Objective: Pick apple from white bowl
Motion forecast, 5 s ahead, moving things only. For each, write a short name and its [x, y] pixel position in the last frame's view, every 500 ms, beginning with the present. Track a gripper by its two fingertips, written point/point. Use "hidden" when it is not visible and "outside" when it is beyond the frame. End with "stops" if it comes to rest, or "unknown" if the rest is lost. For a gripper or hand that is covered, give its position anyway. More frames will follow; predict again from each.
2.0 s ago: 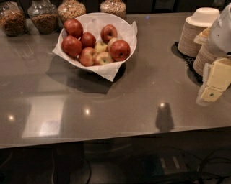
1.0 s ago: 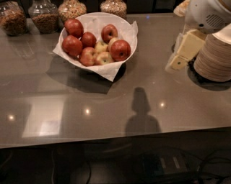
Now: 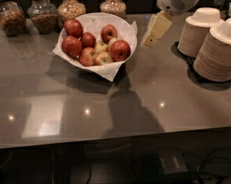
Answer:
robot gripper with yellow fingers: [145, 47]/[142, 44] [130, 42]/[127, 38] [122, 40]/[119, 37] [116, 39]/[115, 33] [111, 38]/[111, 30] [104, 40]/[106, 29] [101, 44]/[104, 33] [103, 45]/[104, 33] stops

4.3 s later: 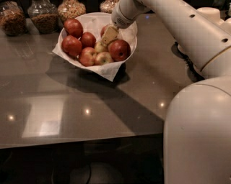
red apple: [109, 33] [109, 33] [108, 33] [108, 32] [106, 32] [104, 32] [103, 34] [102, 35] stops
robot gripper with yellow fingers: [104, 45]/[105, 33] [104, 44]/[105, 33] [103, 42]/[105, 32] [103, 41]/[105, 31] [102, 40]/[103, 30] [100, 38]/[101, 28] [99, 34]/[100, 26] [99, 30]/[99, 25] [99, 29]/[99, 24] [99, 31]/[98, 25] [96, 39]/[97, 29]

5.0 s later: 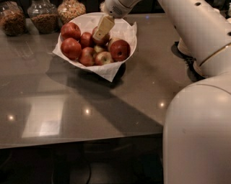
red apple: [101, 36] [101, 35] [101, 35] [101, 35] [101, 35] [101, 35] [101, 35] [100, 34] [99, 32] [97, 29] [97, 24]
robot gripper with yellow fingers: [96, 39]/[97, 29] [96, 41]/[97, 30] [97, 43]/[98, 31] [98, 45]/[99, 32] [98, 48]/[100, 35] [97, 50]/[100, 36] [97, 47]/[99, 33] [96, 45]/[98, 33] [94, 44]/[96, 31] [92, 40]/[94, 27] [93, 35]/[92, 23]

